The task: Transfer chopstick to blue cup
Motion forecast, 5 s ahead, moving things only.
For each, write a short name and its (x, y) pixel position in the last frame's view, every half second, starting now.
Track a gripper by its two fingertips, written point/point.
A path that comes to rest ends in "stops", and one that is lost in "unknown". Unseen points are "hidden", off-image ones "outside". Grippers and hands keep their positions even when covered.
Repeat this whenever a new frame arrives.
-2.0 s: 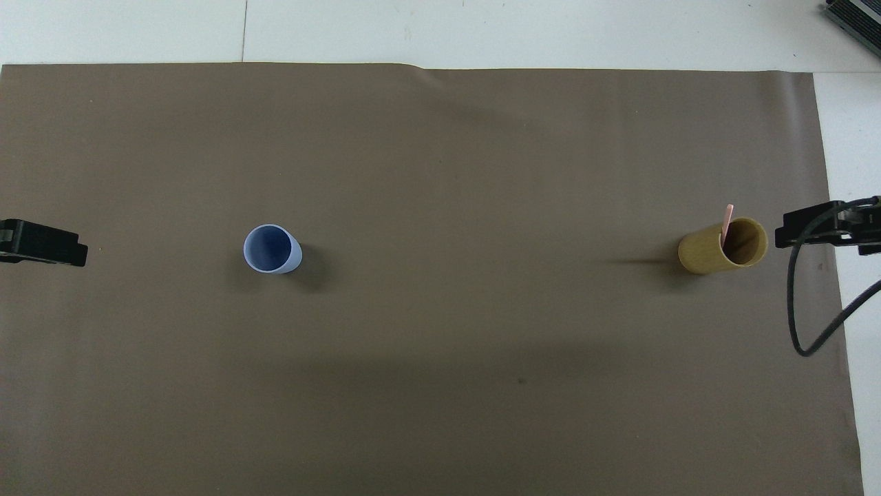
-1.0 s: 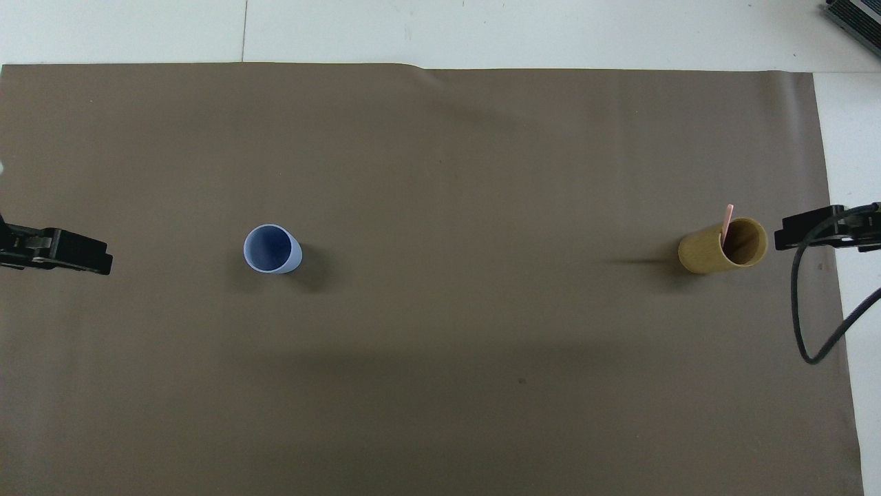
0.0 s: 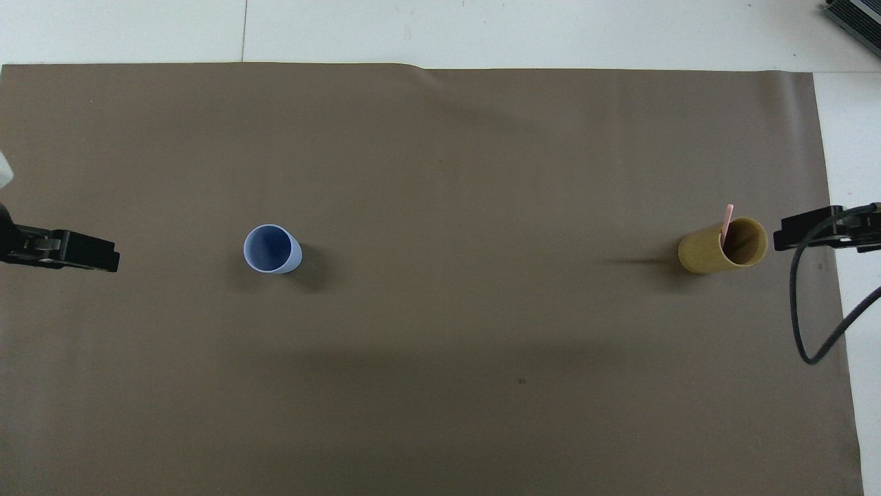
blue cup: (273, 249) (273, 249) (273, 249) (273, 249) (273, 249) (273, 249) (273, 239) (329, 228) (444, 247) (455, 260) (461, 271)
robot's left gripper: (120, 253)/(42, 249) (169, 227)/(101, 226) (255, 223)/(197, 232) (273, 241)/(220, 249) (269, 249)/(229, 256) (253, 252)/(251, 252) (260, 228)/(258, 228) (361, 242)/(358, 242) (425, 249)/(423, 249) (446, 274)/(443, 274) (451, 271)/(431, 271)
robot's right gripper: (859, 242)/(780, 241) (858, 242)/(780, 241) (857, 244)/(779, 242) (857, 244)/(779, 243) (856, 244)/(779, 243) (856, 244)/(778, 243) (855, 245)/(778, 243) (853, 244)/(776, 243) (849, 216)/(773, 223) (794, 192)/(731, 200) (739, 203)/(707, 208)

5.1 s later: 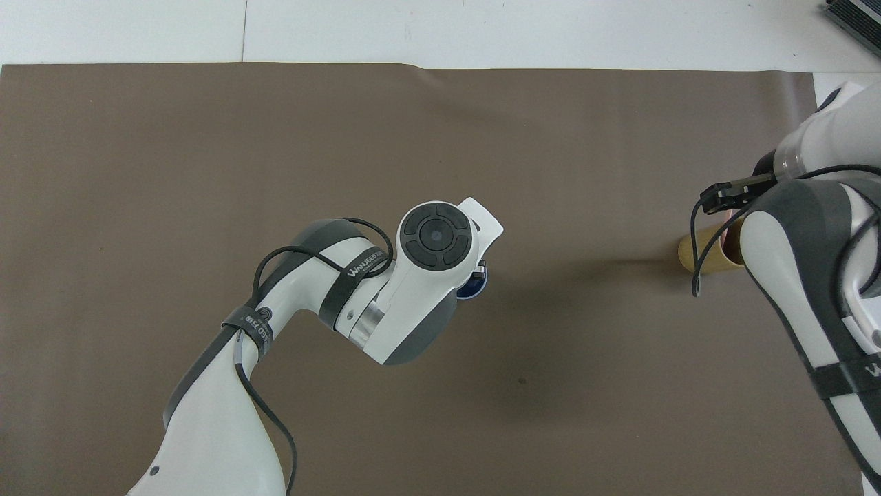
pink chopstick: (723, 236) hidden (734, 256) (747, 247) (730, 232) (697, 233) (528, 241) (507, 249) (478, 268) (476, 270) (483, 262)
tan bamboo holder: (723, 247) (723, 247) (706, 271) (706, 271) (706, 271) (706, 271) hidden hidden (706, 271) stops
robot's left gripper: (455, 266)/(422, 266) (395, 210)/(338, 218) (249, 192)/(184, 190) (148, 204)/(79, 192) (106, 225)/(26, 211) (83, 231)/outside (95, 246)/(15, 233) (102, 256)/(24, 244) stops
robot's right gripper: (733, 206)/(704, 211) (728, 211)/(720, 212) (761, 209)/(754, 210) (795, 215)/(788, 216) (803, 203)/(795, 203) (704, 206)/(697, 207) (552, 224)/(544, 225) (515, 242)/(508, 244) (492, 259)/(486, 260) (506, 253)/(474, 261) (525, 238)/(481, 247)

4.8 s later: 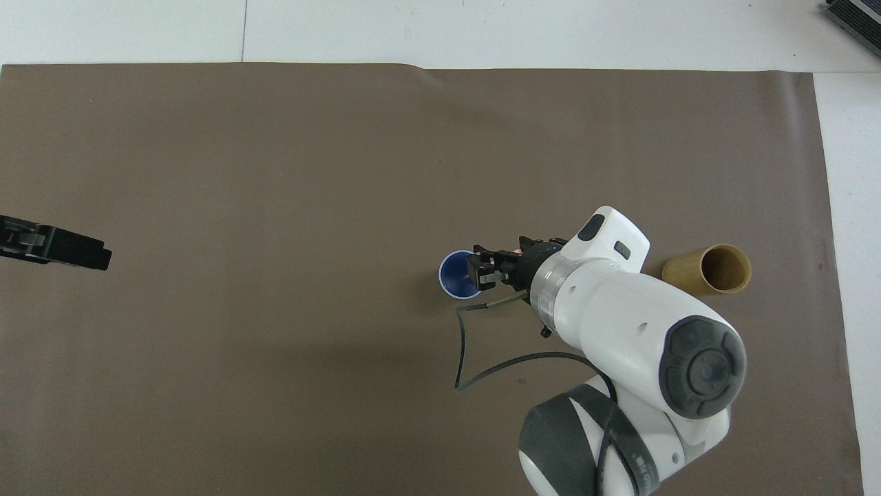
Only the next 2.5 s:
robot's right gripper: (525, 238)/(482, 247) (558, 237)/(501, 245) (720, 266)/(653, 258) (826, 241)/(747, 229) outside/(809, 209) (880, 259)/(798, 253)

